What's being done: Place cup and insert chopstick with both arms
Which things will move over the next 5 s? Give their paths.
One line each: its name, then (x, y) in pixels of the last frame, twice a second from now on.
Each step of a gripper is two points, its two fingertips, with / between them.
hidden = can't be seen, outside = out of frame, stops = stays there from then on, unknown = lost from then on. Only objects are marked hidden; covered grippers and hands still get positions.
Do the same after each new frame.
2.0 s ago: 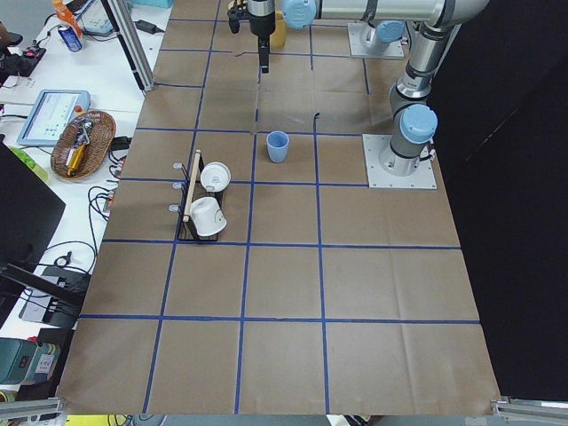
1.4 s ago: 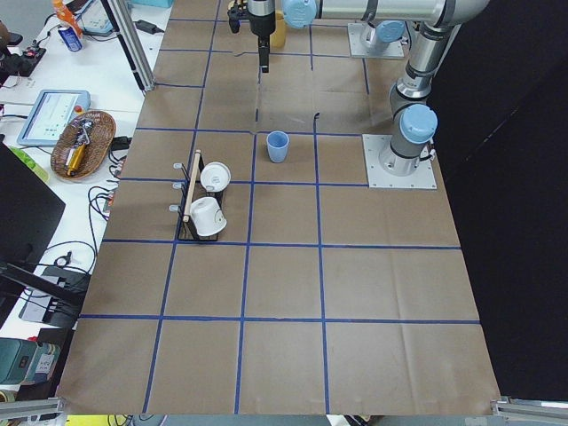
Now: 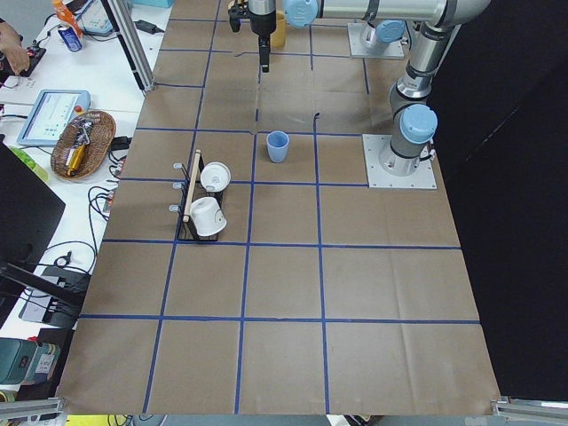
light blue cup: (278, 146) (278, 146) (278, 146) (278, 146) (278, 146) (278, 146) (278, 146) (278, 146) (274, 139) (270, 130) (266, 122)
robot's left gripper: (266, 71)/(266, 55) (268, 72)/(268, 55) (266, 73)/(266, 56) (269, 74)/(269, 58) (269, 75)/(269, 59) (272, 88)/(273, 71) (274, 119)/(275, 101) (275, 136)/(276, 119) (280, 142)/(280, 129) (278, 136)/(278, 135) (268, 117)/(268, 116)

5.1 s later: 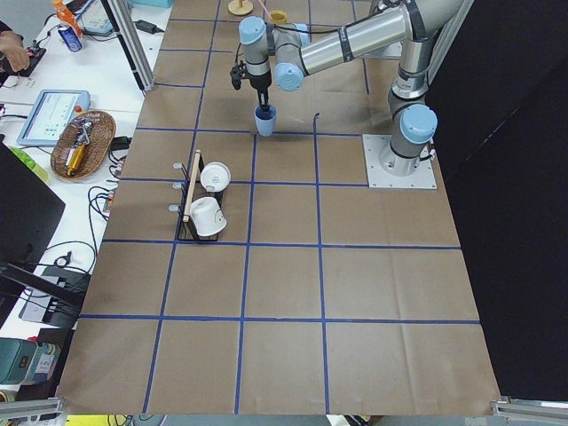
light blue cup: (265, 120) (260, 100) (256, 81) stops
robot's left gripper: (266, 112)/(266, 111) (257, 85)/(257, 84) (255, 76)/(255, 76) (255, 76)/(255, 74) (252, 71)/(250, 58) (248, 59)/(247, 43) (254, 56)/(255, 39) (256, 62)/(256, 45) (257, 64)/(256, 46) stops
robot's right gripper: (268, 2)/outside (268, 2)/outside (270, 3)/outside (270, 4)/outside (261, 4)/outside (259, 11)/outside (264, 16)/(260, 4) (263, 17)/(261, 8) (261, 16)/(260, 11) (260, 12)/(260, 11) outside

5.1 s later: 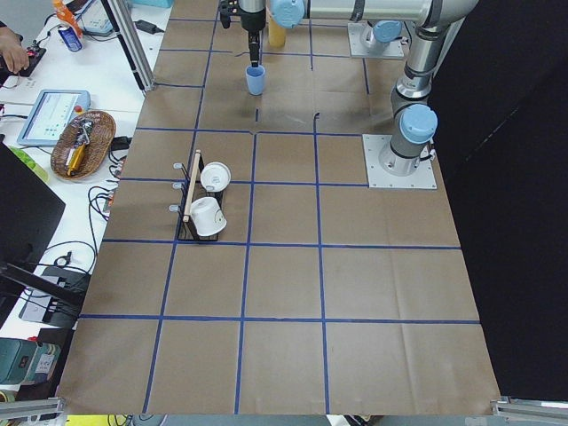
pink chopstick: hidden hidden hidden (240, 37) (246, 44) (251, 52) (253, 59) (250, 61) stops
robot's right gripper: outside outside outside (234, 17)/(234, 16) (242, 24)/(242, 23) (244, 28)/(244, 27) (244, 31)/(244, 29) (243, 31)/(243, 21) (248, 1)/outside outside outside

